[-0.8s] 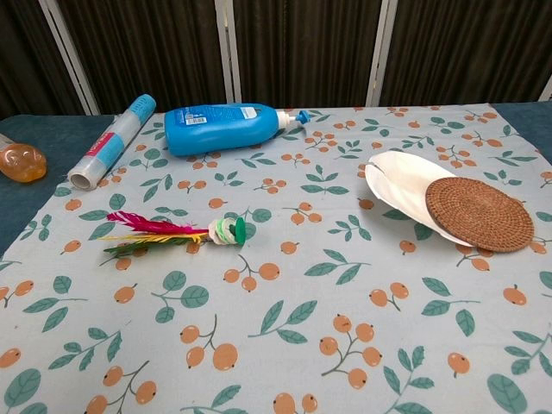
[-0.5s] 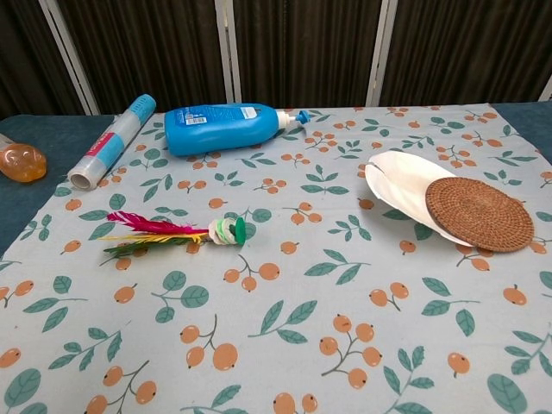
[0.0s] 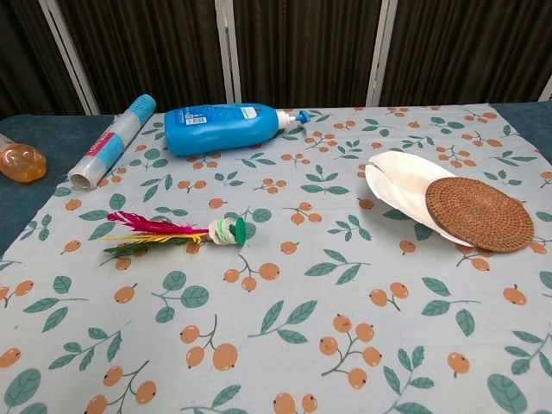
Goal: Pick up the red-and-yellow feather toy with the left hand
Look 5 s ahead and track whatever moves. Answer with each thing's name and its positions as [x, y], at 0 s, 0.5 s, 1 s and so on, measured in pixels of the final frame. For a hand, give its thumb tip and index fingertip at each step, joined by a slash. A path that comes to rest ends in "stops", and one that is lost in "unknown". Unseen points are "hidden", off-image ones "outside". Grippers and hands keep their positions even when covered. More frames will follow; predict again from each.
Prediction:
red-and-yellow feather shuttlecock: [175, 233] [175, 233] [175, 233] [175, 233] [175, 233] [177, 232] [178, 218] [170, 189] [162, 166] [158, 163] [149, 175]
left robot hand: outside [0, 178]/[14, 157] [50, 199]/[59, 184] [98, 215]/[103, 205] [113, 220]/[116, 211] [118, 220]/[120, 214] [125, 190]/[127, 186] [138, 135]/[141, 131] [148, 111]/[152, 108] [142, 111]/[146, 108] [144, 121]/[152, 117]

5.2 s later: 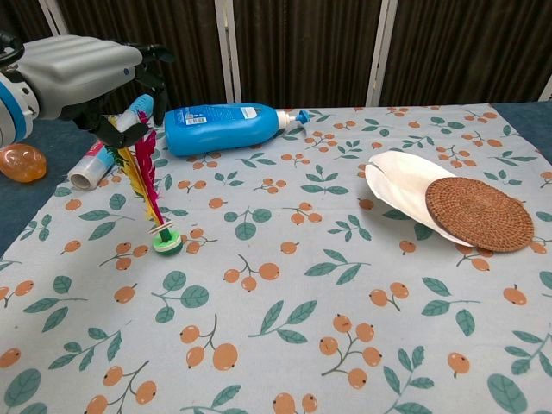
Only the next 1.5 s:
red-and-yellow feather shuttlecock: [145, 184] [148, 185] [150, 190] [151, 195]
left robot hand: [147, 128]/[159, 123] [151, 122]/[186, 44] outside outside

